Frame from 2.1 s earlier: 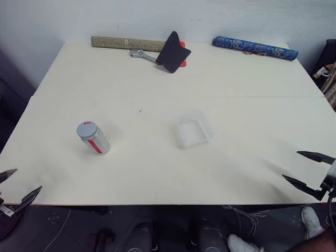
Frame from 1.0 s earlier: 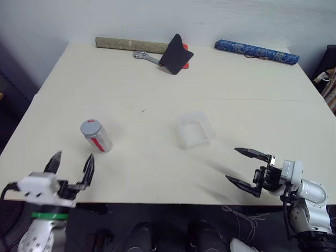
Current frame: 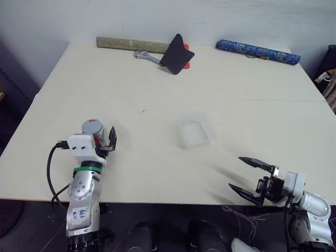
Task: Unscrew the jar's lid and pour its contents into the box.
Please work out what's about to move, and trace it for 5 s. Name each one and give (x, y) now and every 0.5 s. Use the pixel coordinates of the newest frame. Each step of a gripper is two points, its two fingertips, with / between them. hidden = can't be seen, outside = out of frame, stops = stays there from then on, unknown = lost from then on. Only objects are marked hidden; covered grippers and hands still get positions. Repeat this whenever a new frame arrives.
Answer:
silver jar with red label: (97, 137) (108, 122) (164, 125) (168, 125) (170, 129) (173, 136) (173, 127) (178, 129) stops
round grey lid: (91, 128) (100, 114) (162, 110) (167, 110) (170, 116) (175, 124) (173, 112) (179, 115) stops
left gripper: (88, 128)/(113, 126) (102, 113)/(121, 118) (168, 109)/(177, 129) (171, 109)/(179, 132) (174, 114)/(182, 138) (180, 122)/(186, 147) (179, 111)/(188, 132) (183, 114)/(192, 135) stops
right gripper: (238, 157)/(228, 183) (225, 134)/(214, 161) (165, 81)/(155, 112) (162, 97)/(154, 126) (161, 104)/(156, 130) (164, 110)/(162, 140) (170, 84)/(166, 117) (164, 91)/(158, 122) (173, 93)/(169, 122) (188, 90)/(183, 116) (167, 92)/(164, 124)

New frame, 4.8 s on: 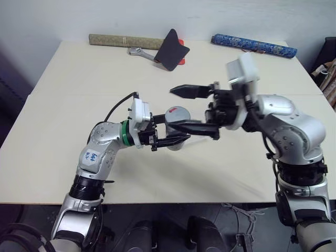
silver jar with red label: (176, 130) (177, 130) (177, 130) (176, 130) (165, 122) (154, 115) (151, 95) (156, 81) (170, 84) (183, 87) (190, 87)
round grey lid: (177, 117) (178, 115) (178, 116) (177, 116) (217, 121) (256, 125) (266, 137) (269, 143) stops
left gripper: (182, 115)/(191, 136) (183, 115)/(191, 135) (182, 115)/(191, 135) (182, 115)/(191, 135) (171, 109)/(179, 127) (159, 102)/(168, 119) (156, 83)/(165, 99) (160, 73)/(169, 87) (177, 78)/(184, 89) (193, 83)/(199, 91) (200, 85)/(206, 86)
right gripper: (170, 91)/(167, 124) (164, 94)/(159, 124) (166, 97)/(163, 128) (168, 100)/(166, 130) (211, 109)/(204, 128) (254, 117)/(243, 126) (258, 118)/(244, 135) (243, 124)/(231, 147) (245, 128)/(231, 149) (247, 132)/(231, 151) (248, 133)/(231, 151)

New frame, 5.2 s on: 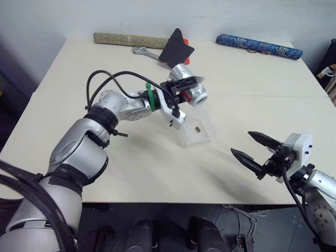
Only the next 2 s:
silver jar with red label: (188, 85) (124, 91) (73, 132) (71, 138) (68, 141)
left gripper: (197, 84)/(204, 78) (119, 84)/(136, 87) (66, 123)/(85, 123) (63, 136)/(83, 139) (61, 148)/(83, 154)
right gripper: (248, 132)/(230, 149) (243, 127)/(228, 151) (225, 129)/(215, 156) (236, 138)/(225, 163) (249, 149)/(238, 172)

